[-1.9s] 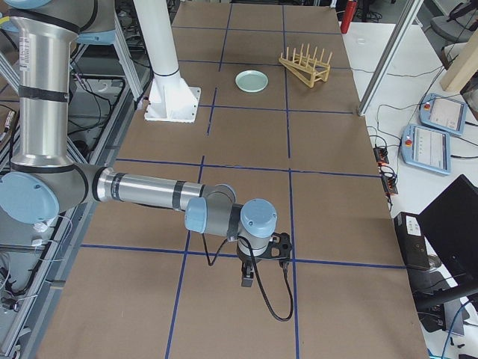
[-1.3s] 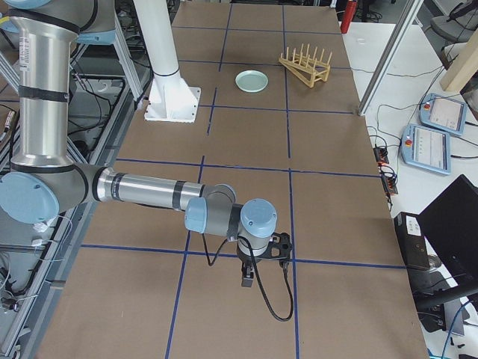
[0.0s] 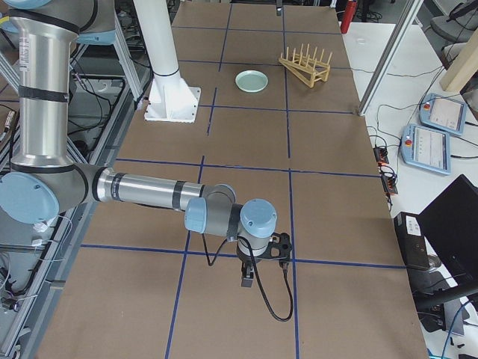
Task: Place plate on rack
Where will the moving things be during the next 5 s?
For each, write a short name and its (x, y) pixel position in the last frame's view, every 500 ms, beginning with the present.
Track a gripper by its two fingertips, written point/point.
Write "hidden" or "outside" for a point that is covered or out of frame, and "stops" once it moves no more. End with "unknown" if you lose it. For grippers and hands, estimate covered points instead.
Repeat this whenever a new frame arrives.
pale green plate: (252, 81) (252, 81) (252, 81) (252, 81) (251, 81) (251, 81) (250, 81) (249, 79) (263, 54) (277, 29) (289, 12)
right gripper: (279, 15)/(279, 9) (272, 39)/(272, 33) (265, 62)/(265, 55) (257, 81)/(257, 74) (252, 91)/(252, 84) (251, 91)/(251, 87) (250, 92)/(250, 89) (250, 88)/(250, 85) (265, 59)/(264, 57) (279, 30)/(278, 28) (291, 9)/(291, 7)

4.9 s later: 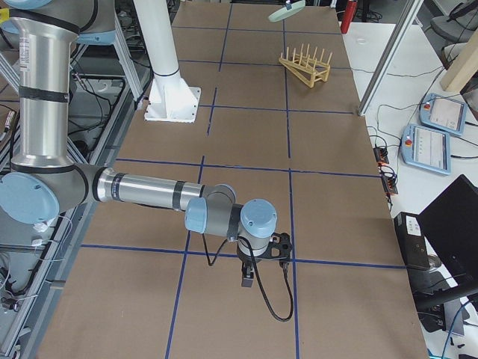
pale green plate: (287, 11) (294, 14) (302, 16) (309, 20) (317, 25) (325, 31) (325, 36) (323, 40) (322, 44) (320, 47) (320, 50)
right gripper: (289, 10)/(288, 7) (297, 8)/(297, 6) (304, 5)/(305, 4) (311, 5)/(313, 4) (319, 11)/(320, 9) (326, 17)/(328, 15) (326, 22)/(327, 21) (324, 27)/(326, 25) (323, 31)/(325, 29) (322, 35)/(323, 33) (320, 37)/(323, 32)

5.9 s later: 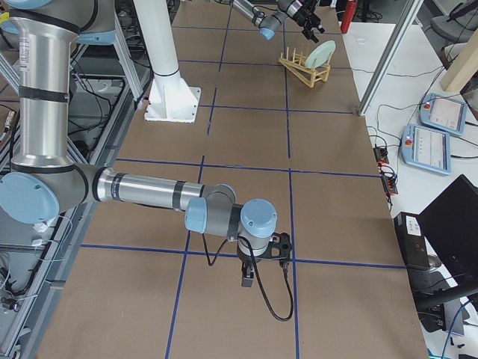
right gripper: (317, 42)/(323, 31) (313, 35)/(318, 26) (310, 28)/(312, 21) (308, 23)/(308, 17) outside outside outside outside outside outside outside

